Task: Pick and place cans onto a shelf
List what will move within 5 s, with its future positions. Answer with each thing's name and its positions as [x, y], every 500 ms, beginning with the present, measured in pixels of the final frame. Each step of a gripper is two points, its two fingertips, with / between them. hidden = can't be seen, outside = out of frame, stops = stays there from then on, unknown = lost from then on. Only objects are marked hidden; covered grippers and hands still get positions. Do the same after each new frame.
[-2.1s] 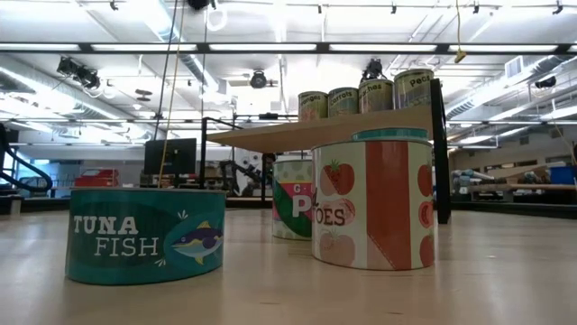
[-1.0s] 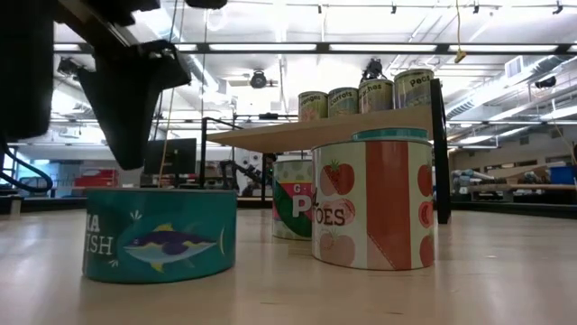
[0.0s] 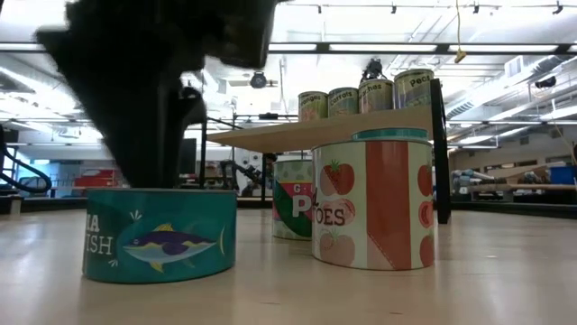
teal tuna fish can: [160, 235] [120, 240] [142, 227] [185, 184] [254, 112] [290, 98] [286, 114] [285, 117] [288, 116] stops
robot's left gripper: [162, 203]/[147, 196] [137, 223]/[135, 223] [166, 205]/[166, 205] [204, 168]/[204, 168] [248, 114]/[248, 114] [290, 90]/[290, 90] [272, 111]/[272, 111] [273, 114]/[274, 113] [275, 113]/[276, 113] [273, 114]/[279, 111] [285, 85]/[294, 78]

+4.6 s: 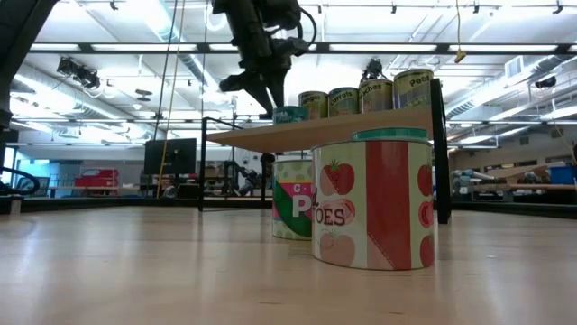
green peas can with pink label: [302, 200] [302, 200] [302, 200] [302, 200] [302, 200] [302, 200] [301, 200] [295, 200] [284, 181] [300, 118] [317, 78]
robot's left gripper: [272, 114]/[281, 110] [293, 65]/[298, 57] [270, 45]/[261, 28] [269, 106]/[274, 89] [283, 149]/[298, 133] [287, 161]/[302, 149] [279, 182]/[293, 172] [279, 192]/[280, 191] [274, 167]/[275, 167] [306, 106]/[306, 106] [322, 64]/[322, 63]

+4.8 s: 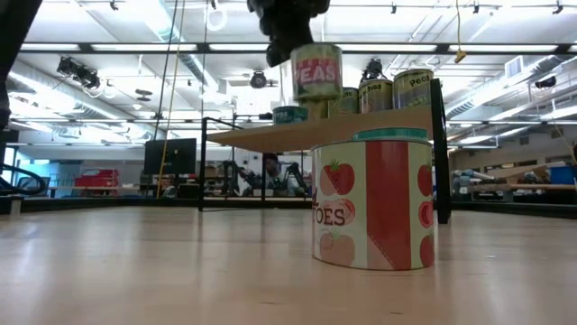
green peas can with pink label: [316, 73] [318, 85] [319, 96] [320, 103] stops
robot's left gripper: [316, 68]/[316, 68] [323, 73]/[324, 73] [324, 89]/[324, 89] [320, 92]/[320, 92] [318, 94]/[319, 93] [328, 82]/[329, 80] [335, 75]/[336, 75] [331, 51]/[331, 45] [285, 1]/outside outside outside

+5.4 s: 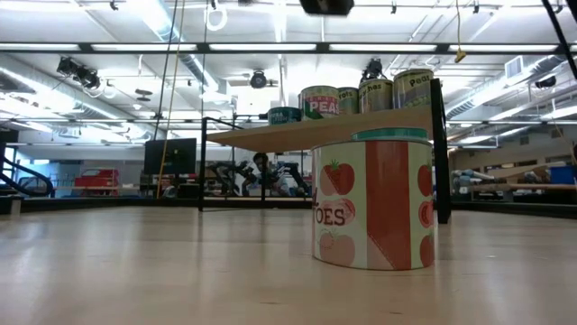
robot's left gripper: outside outside outside outside [132, 12]/[129, 5] [134, 15]/[130, 7] [133, 22]/[130, 15] [132, 26]/[129, 18] [132, 26]/[129, 19] [132, 26]/[129, 18] [127, 22]/[124, 14]
robot's right gripper: outside [264, 47]/[271, 56] [310, 71]/[327, 89] [346, 65]/[359, 89] [389, 29]/[388, 62] [371, 35]/[349, 76] [370, 93]/[331, 114] [394, 136]/[349, 147] [421, 162]/[365, 157] [408, 129]/[375, 133] [351, 118]/[374, 134]

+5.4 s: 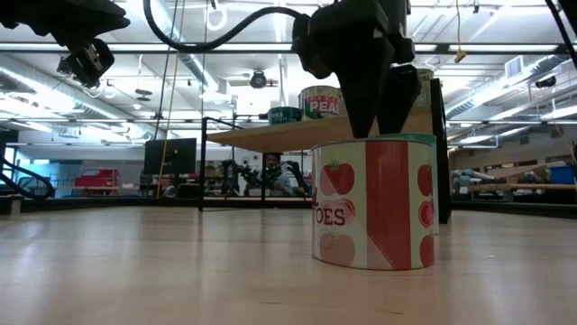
mixed vegetables can with teal lid: [403, 187] [401, 186] [399, 186] [388, 171] [374, 153] [371, 132] [369, 109] [355, 67] [353, 55] [354, 51] [355, 47]
robot's right gripper: [360, 140]/[387, 149] [378, 136]/[404, 148] [381, 155]/[403, 166] [381, 156]/[394, 165] [367, 128]/[373, 142] [365, 101]/[371, 120] [373, 92]/[376, 115] [346, 35]/[353, 60] [355, 18]/[358, 46] stops

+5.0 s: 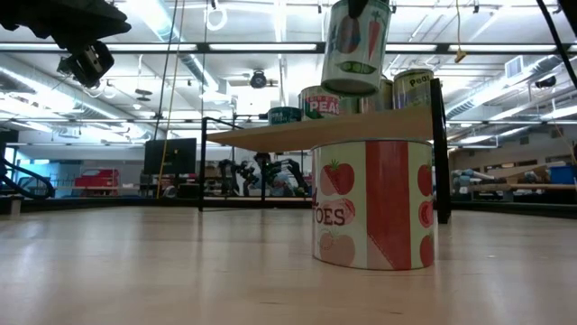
mixed vegetables can with teal lid: [355, 47] [355, 47] [355, 47] [355, 47] [355, 43] [356, 34] [361, 34] [375, 46] [388, 59] [403, 72] [408, 75]
robot's left gripper: [128, 27]/[125, 19] [128, 27]/[125, 20] [128, 28]/[125, 21] [128, 28]/[125, 21] [128, 28]/[125, 20] [128, 28]/[124, 20] [128, 28]/[124, 20] [134, 32]/[131, 25] stops
robot's right gripper: [354, 18]/[358, 46] [354, 18]/[358, 46] [354, 18]/[358, 46] [354, 18]/[358, 46] [349, 8]/[352, 37] outside/[340, 17] [373, 9]/[353, 30] [388, 30]/[365, 45] [390, 35]/[367, 48] [420, 58]/[393, 69] [423, 56]/[394, 69]

